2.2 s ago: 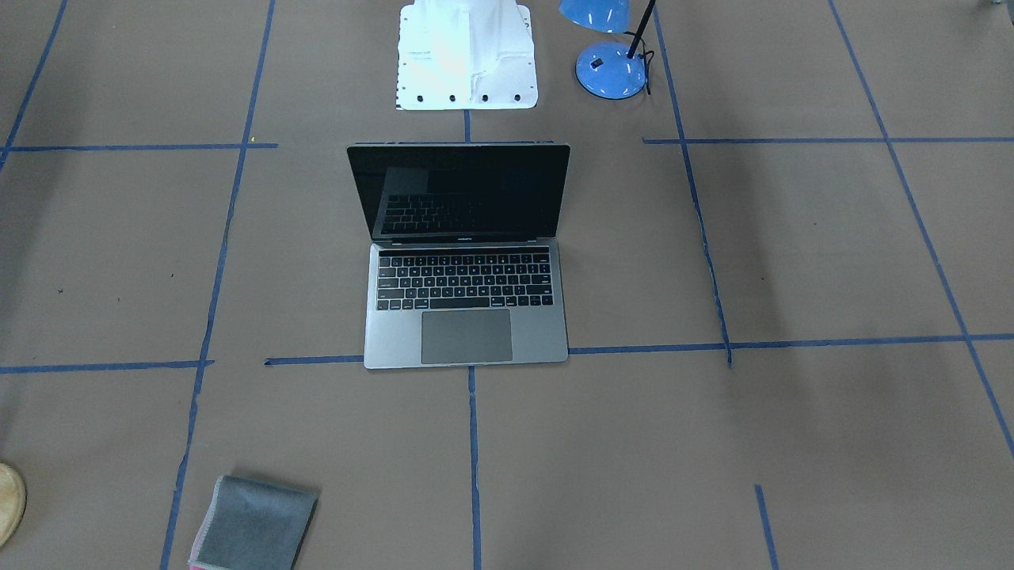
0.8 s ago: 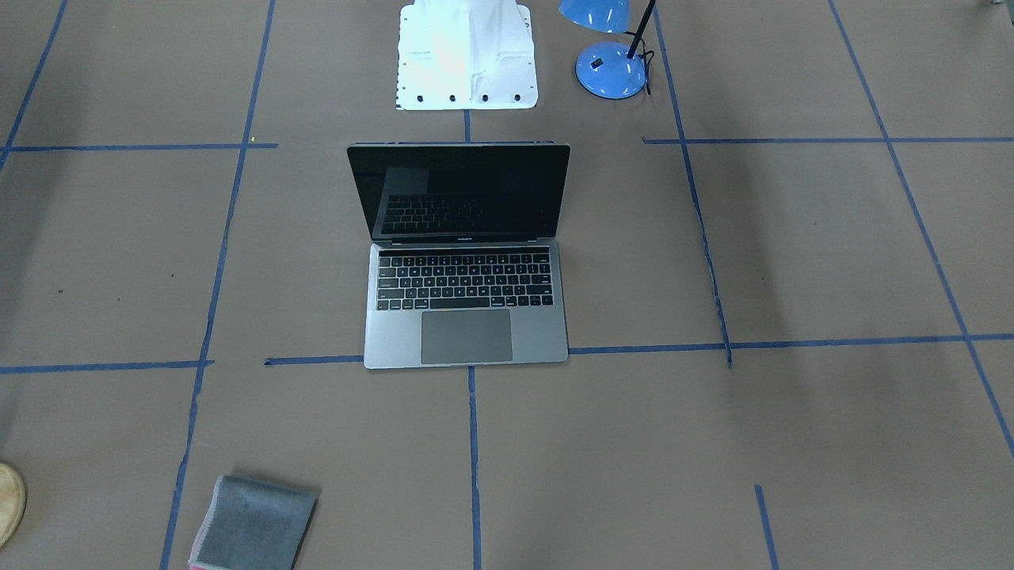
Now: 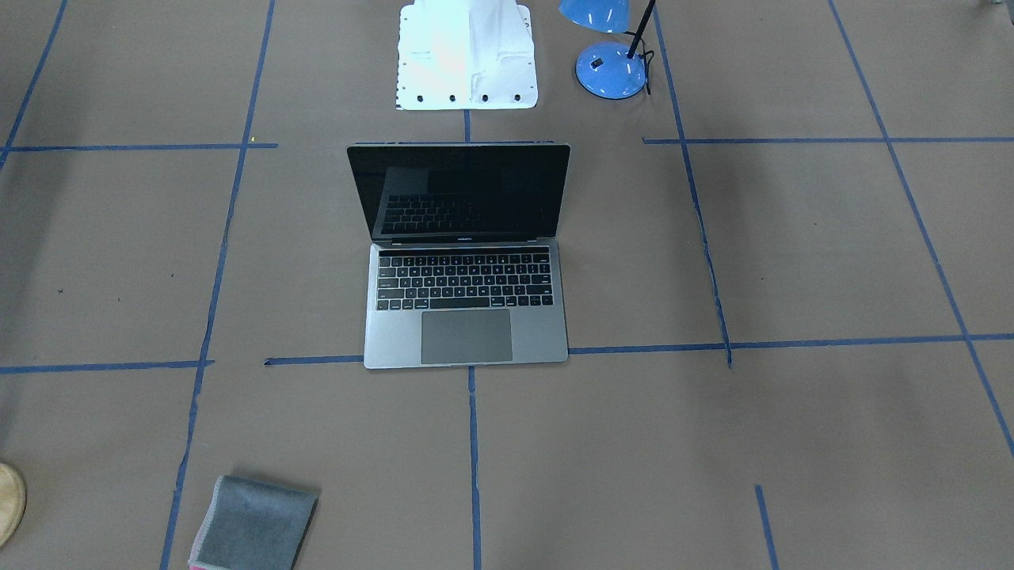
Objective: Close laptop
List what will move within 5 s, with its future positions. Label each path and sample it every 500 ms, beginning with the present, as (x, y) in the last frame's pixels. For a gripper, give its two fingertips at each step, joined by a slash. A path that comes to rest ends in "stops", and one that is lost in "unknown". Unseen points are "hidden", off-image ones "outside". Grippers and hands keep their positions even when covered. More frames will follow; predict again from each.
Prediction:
silver laptop: (463, 255) (463, 255) (463, 255) (463, 255) (463, 255) (463, 255) (463, 255) (463, 255) (463, 255) (463, 257) (464, 279)
robot's left gripper: outside outside/(987, 188) (897, 161)/(849, 156) (711, 131)/(701, 130) (605, 112)/(604, 111) (551, 96)/(550, 96) (525, 100)/(524, 100) (515, 123)/(514, 123) (513, 134)/(512, 134) (514, 158)/(513, 158) (522, 183)/(521, 183)
robot's right gripper: outside outside outside (49, 146)/(14, 151) (192, 136)/(190, 137) (307, 99)/(307, 99) (389, 92)/(389, 92) (426, 110)/(426, 110) (415, 154)/(415, 154) (401, 176)/(401, 176) (399, 208)/(399, 208)

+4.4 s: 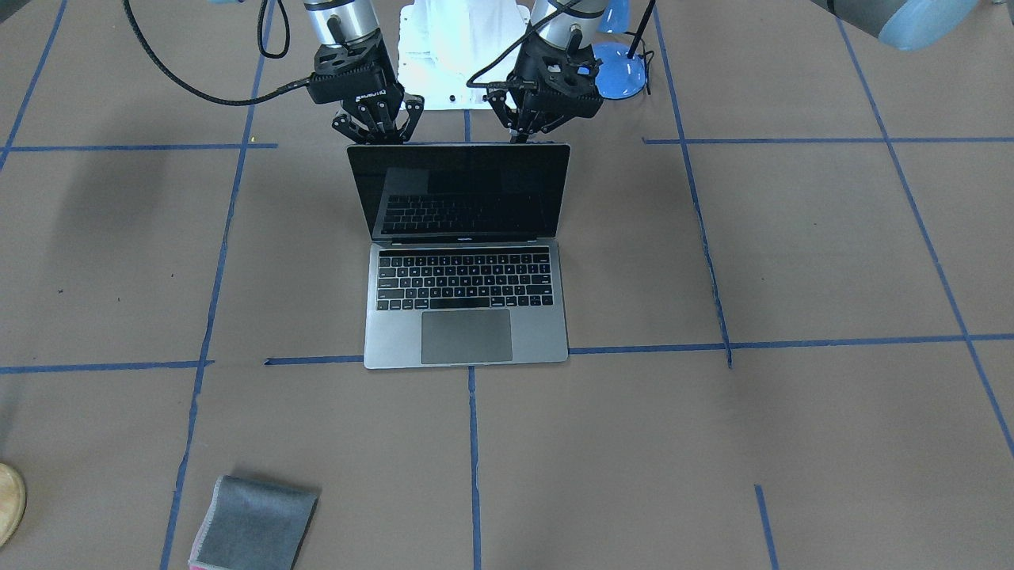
silver laptop: (463, 255) (464, 276) (466, 298) stops
robot's left gripper: (513, 154)/(512, 153) (522, 181)/(521, 181) (514, 203)/(513, 203) (507, 254)/(506, 254) (517, 279)/(517, 279) (519, 304)/(518, 304) (521, 330)/(520, 330) (525, 345)/(524, 345) (525, 344)/(525, 345) (548, 348)/(519, 349) (646, 347)/(589, 350)
robot's right gripper: (402, 175)/(402, 175) (399, 203)/(399, 203) (395, 238)/(395, 238) (390, 254)/(390, 254) (406, 293)/(406, 293) (404, 316)/(404, 316) (398, 321)/(398, 321) (386, 321)/(385, 321) (382, 319)/(346, 322) (276, 299)/(210, 306) (130, 270)/(57, 280)

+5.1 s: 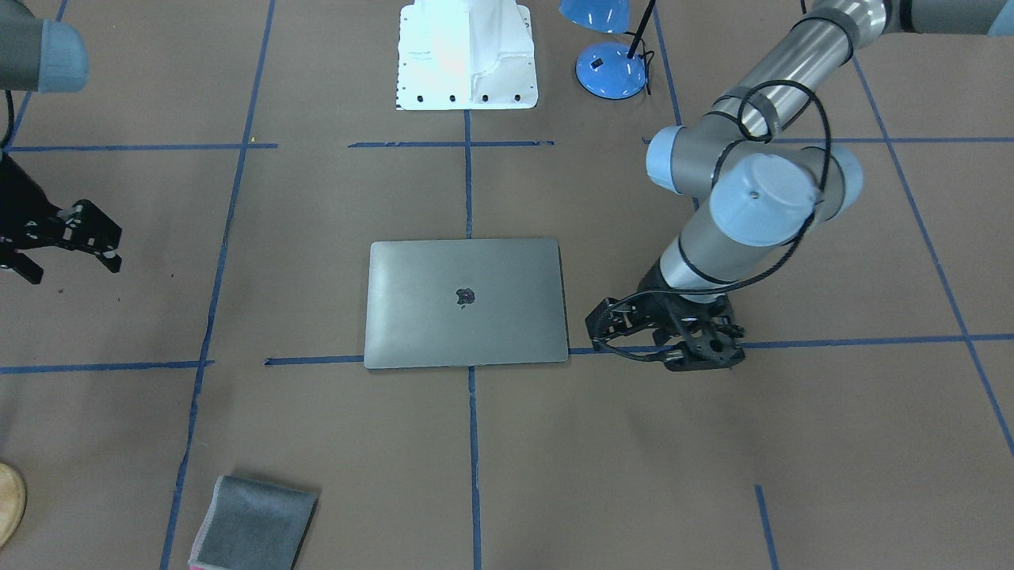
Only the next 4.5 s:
robot's left gripper: (685, 347)/(628, 350) (850, 308)/(790, 307) outside/(966, 248) outside outside outside outside outside outside outside
robot's right gripper: (86, 262)/(12, 272) outside outside outside outside outside outside outside stops

